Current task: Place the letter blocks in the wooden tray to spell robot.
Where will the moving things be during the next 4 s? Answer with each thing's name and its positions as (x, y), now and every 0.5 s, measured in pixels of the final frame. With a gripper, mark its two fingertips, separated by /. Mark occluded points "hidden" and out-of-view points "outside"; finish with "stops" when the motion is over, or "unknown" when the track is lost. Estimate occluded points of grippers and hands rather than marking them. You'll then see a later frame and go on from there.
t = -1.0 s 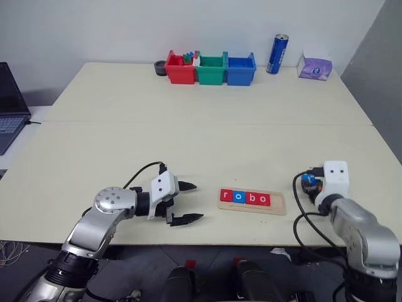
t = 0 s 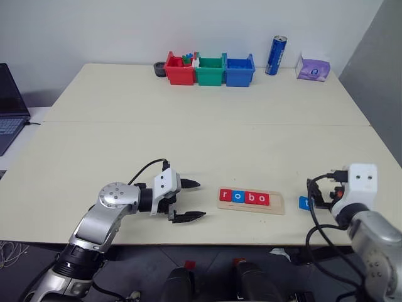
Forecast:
blue letter t block: (306, 203) (306, 203) (307, 203) (292, 198) (282, 200) (278, 200) stops
right gripper: (308, 180)/(339, 178) (303, 208)/(317, 186) (303, 214)/(308, 193) (289, 206)/(292, 191) (279, 207)/(281, 193) (276, 208)/(278, 194) (275, 210)/(277, 193) (276, 209)/(278, 184) (284, 189)/(288, 180)

